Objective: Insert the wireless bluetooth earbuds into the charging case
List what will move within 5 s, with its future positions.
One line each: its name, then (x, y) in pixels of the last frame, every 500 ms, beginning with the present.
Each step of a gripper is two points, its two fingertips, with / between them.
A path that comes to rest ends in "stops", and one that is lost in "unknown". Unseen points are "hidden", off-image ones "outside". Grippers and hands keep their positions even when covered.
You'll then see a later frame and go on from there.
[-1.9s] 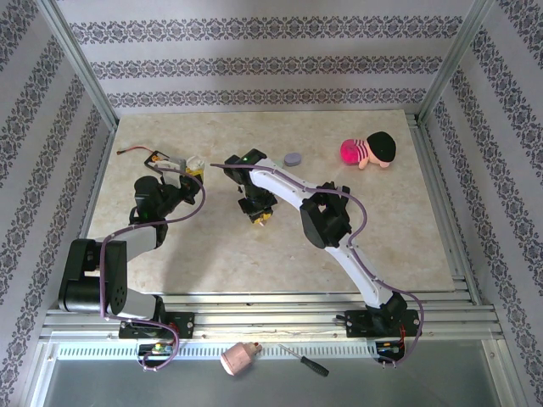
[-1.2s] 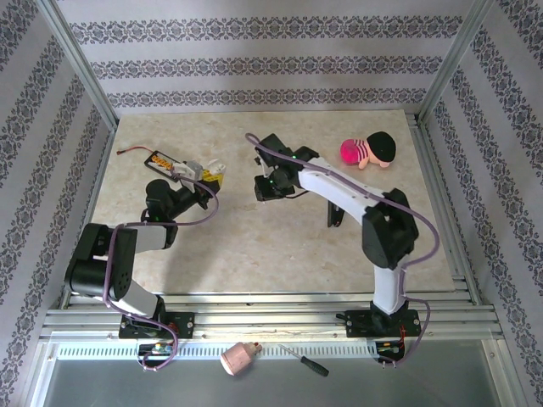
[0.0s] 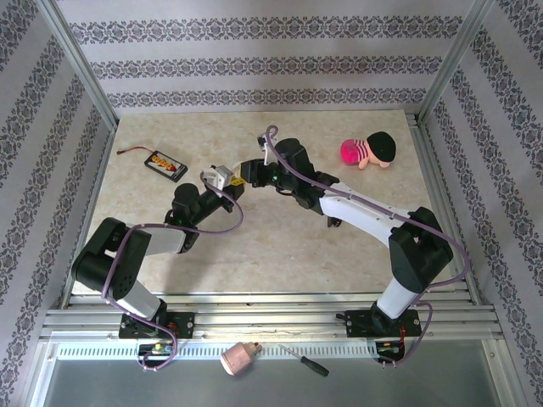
robot's right gripper: (241, 167)/(245, 166) (241, 167)/(246, 166) (243, 168)/(247, 166) (243, 168)/(248, 167) (242, 169)/(249, 166) (242, 167)/(256, 162) (260, 161)/(269, 160) (254, 170)/(264, 170) (252, 172)/(263, 171) (245, 176)/(258, 174) (256, 169)/(270, 168)

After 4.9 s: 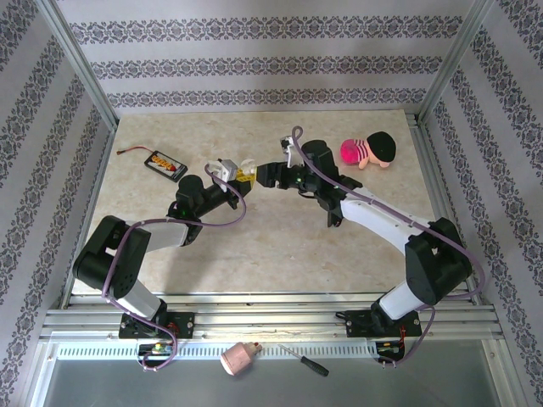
white earbud charging case: (248, 168) (250, 169) (250, 169) (251, 171) (253, 174) (256, 178) (258, 181) (259, 186) (262, 193) (264, 193) (270, 193)
white wireless earbud: (252, 171) (254, 173) (253, 173) hidden hidden (259, 181) hidden hidden hidden hidden hidden
robot's left gripper: (249, 173)/(253, 176) (251, 174)/(254, 177) (251, 174)/(254, 177) (252, 175)/(255, 178) (255, 178)/(258, 181) (256, 179)/(258, 183) (254, 180)/(256, 184) (258, 184)/(260, 188) (263, 194)/(264, 198) (265, 195)/(265, 200) (247, 180)/(255, 201)
robot's right gripper: (255, 171)/(269, 170) (259, 169)/(272, 168) (257, 172)/(270, 172) (252, 173)/(265, 172) (254, 169)/(267, 168) (254, 166)/(269, 168) (259, 176)/(275, 176) (264, 184)/(278, 175) (268, 200)/(270, 184) (270, 201)/(270, 195) (278, 193)/(280, 190)

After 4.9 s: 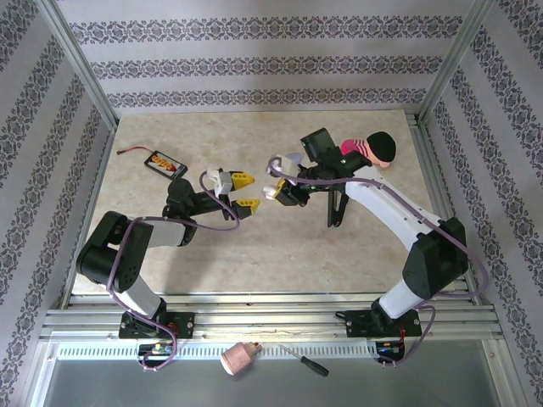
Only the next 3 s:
robot's left gripper: (253, 180)/(258, 199) (236, 183)/(248, 208) (230, 191)/(244, 218) (188, 182)/(214, 193) (163, 196)/(192, 198) (165, 187)/(194, 189) (162, 187)/(191, 188)
robot's right gripper: (275, 197)/(277, 193) (274, 190)/(278, 189) (272, 200)/(279, 202) (297, 174)/(324, 172) (354, 185)/(385, 187) stops

